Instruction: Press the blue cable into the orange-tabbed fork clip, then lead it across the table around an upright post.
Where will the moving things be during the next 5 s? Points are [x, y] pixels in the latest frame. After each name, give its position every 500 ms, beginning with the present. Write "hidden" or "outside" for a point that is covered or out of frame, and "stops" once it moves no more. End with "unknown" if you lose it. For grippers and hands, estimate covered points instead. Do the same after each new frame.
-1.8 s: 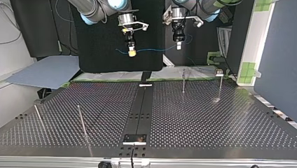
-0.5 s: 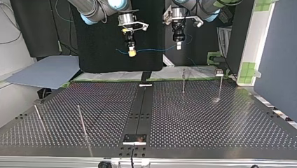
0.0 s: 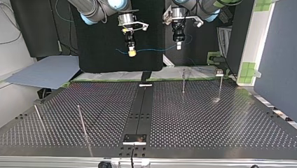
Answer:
blue cable: [169, 49] [169, 48] [169, 46] [167, 45] [167, 45] [170, 53] [173, 59] [175, 61] [175, 64] [174, 65] [176, 66]
robot's left gripper: [179, 49] [179, 48] [179, 46] [179, 46] [180, 47] [184, 52] [188, 55] [193, 58] [189, 64] [186, 66] [191, 68]
robot's right gripper: [133, 53] [133, 53] [133, 53] [125, 57] [124, 50] [128, 60] [135, 65] [135, 70] [139, 68] stops

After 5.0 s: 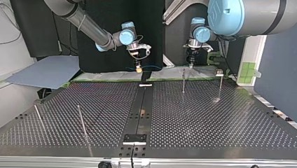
blue cable: [176, 66] [176, 68] [176, 71] [174, 69] [173, 71] stops
robot's left gripper: [191, 68] [190, 71] [191, 76] [193, 77] [192, 78] [194, 83] [197, 85] [197, 84] [199, 80] [194, 70] [192, 66]
robot's right gripper: [140, 69] [139, 71] [137, 73] [132, 76] [131, 77] [128, 79] stops

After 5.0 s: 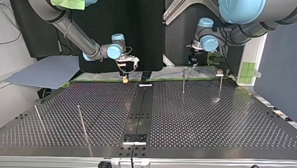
robot's left gripper: [192, 66] [187, 65] [187, 66] [187, 66] [180, 66] [174, 64] [175, 65] [176, 71] [173, 74] [173, 78] [174, 78]

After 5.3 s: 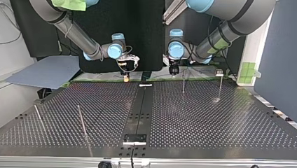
blue cable: [175, 74] [173, 76] [170, 78] [167, 85] [165, 87] [161, 91] [157, 97] [156, 102] [155, 105] [150, 115] [145, 120]
robot's left gripper: [174, 78] [168, 79] [163, 84] [164, 91] [163, 92] [158, 97] [153, 104] [153, 108] [152, 112] [148, 121] [143, 125]
robot's right gripper: [127, 78] [125, 84] [122, 90] [121, 95] [118, 101] [119, 105] [116, 112] [115, 115] [111, 120] [105, 125] [97, 129]

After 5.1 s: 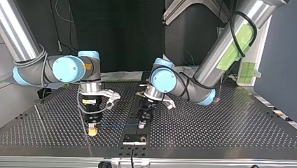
blue cable: [144, 121] [140, 127] [137, 129] [136, 131] [135, 132] [135, 133] [135, 134] [135, 132] [134, 126] [134, 120] [135, 118]
robot's left gripper: [141, 127] [135, 135] [130, 137] [130, 138] [132, 140] [133, 141] [134, 142] [133, 139] [133, 133] [135, 124] [135, 122]
robot's right gripper: [95, 129] [84, 132] [78, 133] [72, 134] [65, 135] [61, 135] [60, 134] [60, 130] [61, 125] [62, 122] [68, 118]

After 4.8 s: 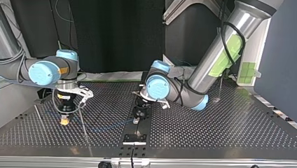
blue cable: [135, 118] [135, 117] [136, 112] [136, 105] [138, 100] [138, 101] [138, 98] [138, 96] [138, 95] [138, 94] [138, 92]
robot's left gripper: [135, 122] [135, 119] [138, 115] [141, 107] [148, 96] [156, 92] [159, 85] stops
robot's right gripper: [67, 119] [72, 115] [74, 113] [74, 112] [74, 111] [75, 112] [75, 112] [75, 111] [76, 109] [76, 109] [78, 106]

